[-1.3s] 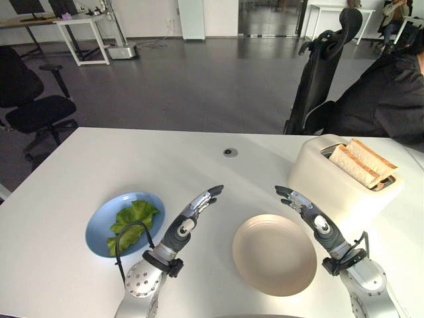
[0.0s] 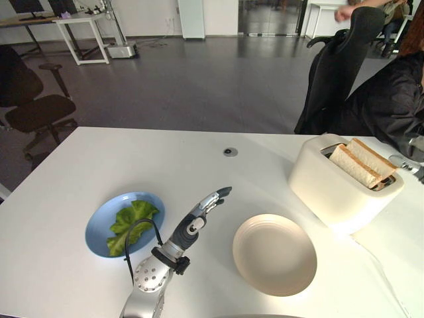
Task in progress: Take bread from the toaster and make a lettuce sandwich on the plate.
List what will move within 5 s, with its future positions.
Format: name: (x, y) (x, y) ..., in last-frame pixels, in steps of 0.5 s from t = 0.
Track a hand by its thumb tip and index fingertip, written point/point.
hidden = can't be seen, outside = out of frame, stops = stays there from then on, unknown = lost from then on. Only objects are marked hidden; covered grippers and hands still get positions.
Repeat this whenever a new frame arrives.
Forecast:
white bread slice: (368, 166) (366, 166) (365, 160) (321, 203) (285, 243) (275, 254) stops
white bread slice: (353, 172) (353, 172) (353, 172) (353, 172) (353, 172) (353, 172) (353, 172) (353, 172) (353, 172) (353, 172) (358, 164)
green lettuce leaf: (131, 225) (131, 225) (131, 225) (131, 225) (131, 225) (127, 223) (129, 210) (206, 229) (283, 251) stops
left robot hand: (202, 221)/(231, 188) (205, 222)/(234, 189) (205, 222)/(234, 189) (181, 222)/(186, 189) (155, 227)/(138, 196) (124, 244)/(118, 224) (112, 226)/(110, 207) (185, 241)/(188, 220) (258, 261)/(264, 234) (253, 257)/(254, 215) (237, 244)/(241, 203)
right robot hand: (401, 166)/(390, 158) (383, 178)/(384, 160) (381, 166)/(388, 150) (334, 196)/(331, 179) (288, 226)/(279, 208) (277, 212)/(263, 200) (282, 199)/(265, 186) (296, 189)/(275, 176) (316, 179)/(292, 161) (348, 166)/(334, 122) (368, 159)/(365, 122)

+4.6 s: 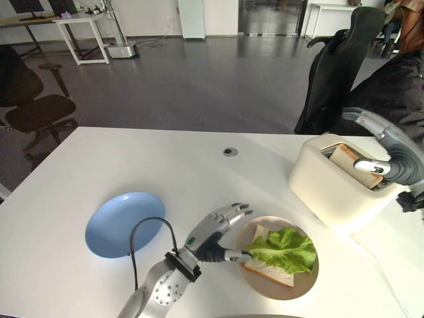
white bread slice: (273, 255) (273, 255) (273, 255) (273, 255) (273, 255) (273, 255) (272, 254) (271, 254) (270, 254) (248, 203) (240, 177)
white bread slice: (353, 172) (359, 162) (366, 151) (354, 162) (316, 222) (283, 249) (280, 250) (277, 251) (277, 252) (251, 201) (242, 174)
green lettuce leaf: (284, 250) (284, 250) (284, 250) (284, 250) (283, 251) (281, 251) (278, 248) (275, 246) (274, 246) (250, 197) (242, 173)
beige plate: (276, 258) (276, 258) (276, 258) (276, 258) (276, 258) (276, 258) (274, 258) (273, 258) (272, 258) (247, 204) (238, 178)
left robot hand: (252, 256)/(252, 211) (233, 241)/(238, 201) (214, 225)/(224, 190) (213, 232)/(225, 190) (229, 279)/(251, 206) (255, 313)/(282, 250) (254, 313)/(275, 258) (248, 313)/(264, 270) (224, 313)/(232, 300) (242, 260)/(250, 245) (217, 218)/(223, 206)
right robot hand: (354, 164)/(343, 114) (372, 158)/(370, 124) (389, 152)/(398, 133) (374, 151)/(382, 139) (324, 197)/(317, 181) (284, 219)/(274, 204) (308, 196)/(280, 176) (328, 197)/(291, 175) (332, 295)/(319, 279) (278, 246)/(272, 232) (264, 217)/(260, 203)

